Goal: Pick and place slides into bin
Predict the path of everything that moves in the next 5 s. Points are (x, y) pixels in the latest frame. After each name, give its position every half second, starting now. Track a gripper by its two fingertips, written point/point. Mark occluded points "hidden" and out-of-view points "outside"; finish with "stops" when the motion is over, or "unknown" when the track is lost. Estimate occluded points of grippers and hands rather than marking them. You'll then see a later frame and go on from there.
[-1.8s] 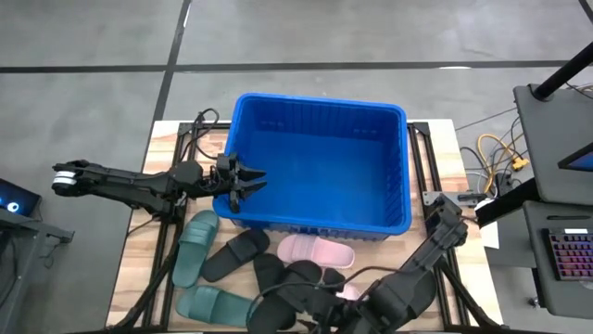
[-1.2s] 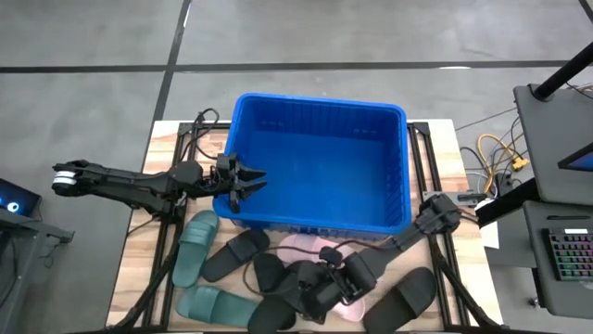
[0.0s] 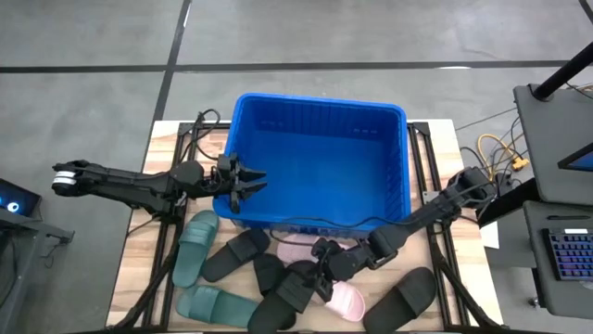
large black slide sandal: (284, 299) (284, 299) (284, 299) (284, 299) (284, 299) (283, 299) (282, 299) (280, 299) (276, 292) (277, 276) (283, 239)
robot's left gripper: (266, 175)/(266, 183) (266, 176)/(266, 183) (266, 176)/(266, 183) (266, 176)/(266, 183) (266, 176)/(266, 183) (266, 176)/(266, 183) (266, 176)/(266, 183) (266, 176)/(266, 183) (259, 176)/(258, 184) (244, 170)/(241, 178) (246, 172)/(243, 179)
robot's right gripper: (303, 286)/(307, 275) (303, 287)/(306, 274) (298, 293)/(300, 281) (298, 295)/(300, 284) (300, 295)/(301, 283) (300, 295)/(301, 286) (297, 295)/(298, 288) (295, 295)/(296, 294) (295, 291)/(295, 291) (301, 272)/(301, 272) (312, 241)/(312, 241)

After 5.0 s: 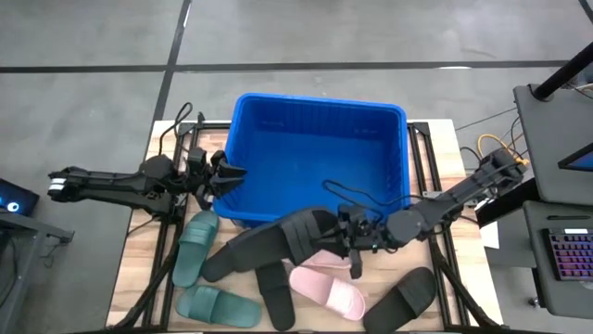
large black slide sandal: (283, 239) (302, 200) (309, 173) (308, 173) (307, 177) (301, 173) (293, 162) (282, 141) (276, 117) (288, 112) (314, 112)
robot's left gripper: (246, 172)/(243, 179) (237, 159)/(236, 167) (245, 168)/(243, 177) (254, 166)/(251, 181) (264, 170)/(262, 184) (267, 182)/(264, 192) (264, 177)/(263, 180) (246, 146)/(246, 148) (245, 132)/(245, 133) (260, 132)/(260, 132) (285, 129)/(286, 131)
robot's right gripper: (312, 241)/(312, 241) (327, 207)/(327, 207) (330, 185)/(330, 184) (327, 187)/(327, 187) (326, 188)/(326, 188) (323, 197)/(323, 197) (323, 198)/(324, 196) (328, 193)/(329, 188) (339, 162)/(341, 158) (341, 156)/(353, 145) (339, 144)/(360, 129)

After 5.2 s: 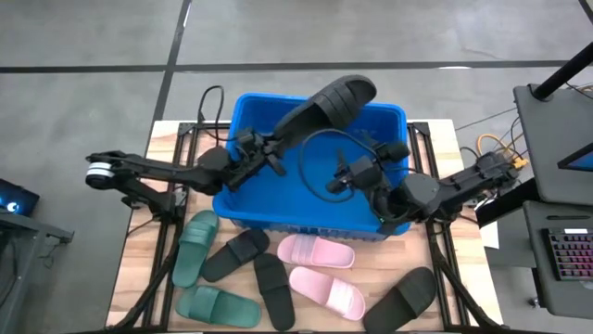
large black slide sandal: (324, 111) (328, 111) (329, 110) (329, 111) (326, 110) (325, 111) (327, 116) (326, 120) (314, 130) (289, 157) (300, 164)
robot's left gripper: (289, 128)/(290, 130) (290, 125)/(291, 127) (290, 127)/(291, 129) (291, 129)/(292, 130) (291, 129)/(293, 131) (292, 130)/(294, 133) (283, 124)/(293, 140) (259, 123)/(270, 140) (238, 115)/(247, 135) (230, 112)/(240, 132) (246, 139)/(250, 161)
robot's right gripper: (337, 144)/(359, 130) (331, 139)/(350, 126) (333, 129)/(351, 118) (335, 120)/(352, 111) (339, 116)/(350, 110) (345, 113)/(345, 113) (348, 111)/(348, 111) (345, 110)/(345, 110) (336, 112)/(336, 112) (306, 140)/(306, 140) (322, 153)/(322, 153)

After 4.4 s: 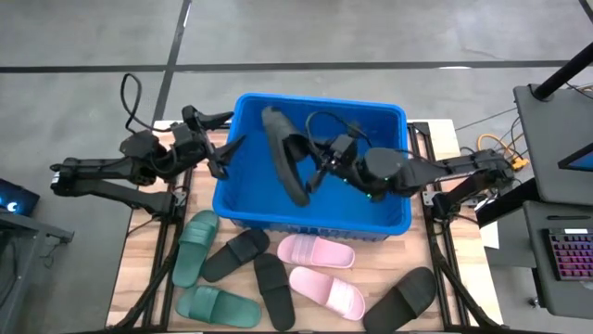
large black slide sandal: (287, 156) (298, 163) (308, 170) (316, 173) (318, 175) (318, 178) (316, 179) (315, 177) (313, 174) (309, 171) (305, 167)
robot's left gripper: (233, 114)/(242, 134) (238, 129)/(244, 150) (277, 148)/(280, 169) (296, 154)/(299, 176) (314, 151)/(316, 173) (312, 146)/(315, 168) (313, 145)/(316, 166) (312, 149)/(314, 159) (312, 153)/(312, 154) (305, 143)/(305, 143) (300, 140)/(300, 140)
robot's right gripper: (302, 135)/(302, 135) (320, 152)/(320, 152) (322, 152)/(322, 152) (327, 154)/(327, 154) (326, 157)/(326, 157) (326, 157)/(326, 157) (321, 161)/(321, 161) (321, 160)/(321, 160) (321, 161)/(322, 159) (331, 149)/(335, 142) (352, 138)/(356, 132)

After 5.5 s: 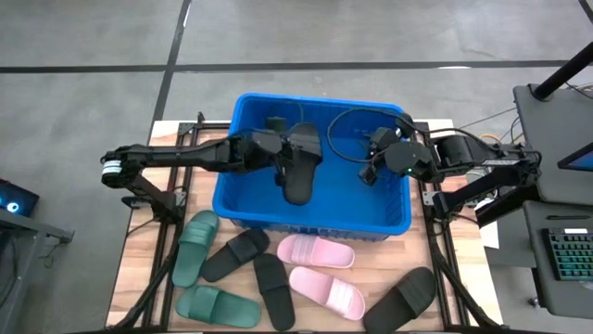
large black slide sandal: (300, 163) (291, 156) (282, 156) (275, 154) (270, 158) (265, 158) (265, 159) (261, 162) stops
robot's left gripper: (300, 146)/(300, 146) (287, 138)/(287, 138) (280, 143)/(280, 143) (274, 140)/(274, 140) (271, 145)/(271, 145) (267, 146)/(267, 146) (266, 143)/(266, 151) (265, 148)/(265, 162) (285, 140)/(287, 153) (305, 132)/(298, 145) (306, 139)/(298, 151)
robot's right gripper: (358, 141)/(362, 137) (359, 141)/(362, 137) (359, 141)/(362, 137) (363, 133)/(366, 130) (364, 132)/(367, 129) (364, 132)/(367, 129) (364, 132)/(367, 129) (364, 132)/(367, 129) (360, 138)/(363, 135) (349, 158)/(351, 155) (362, 217)/(361, 214)

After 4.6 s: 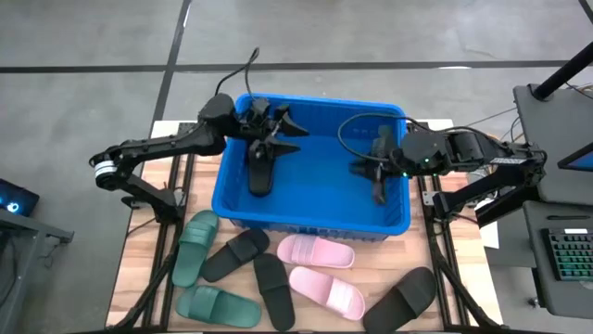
robot's left gripper: (305, 134)/(297, 146) (307, 140)/(298, 151) (307, 147)/(299, 158) (303, 157)/(302, 158) (304, 159)/(302, 160) (305, 159)/(303, 161) (304, 160)/(303, 162) (306, 163)/(303, 167) stops
robot's right gripper: (347, 171)/(348, 167) (367, 224)/(366, 221) (380, 244)/(380, 241) (395, 262)/(394, 259) (413, 281)/(414, 278) (405, 306)/(412, 295) (400, 315)/(411, 303) (399, 315)/(411, 304) (404, 314)/(415, 302) (405, 308)/(416, 296) (409, 306)/(418, 297)

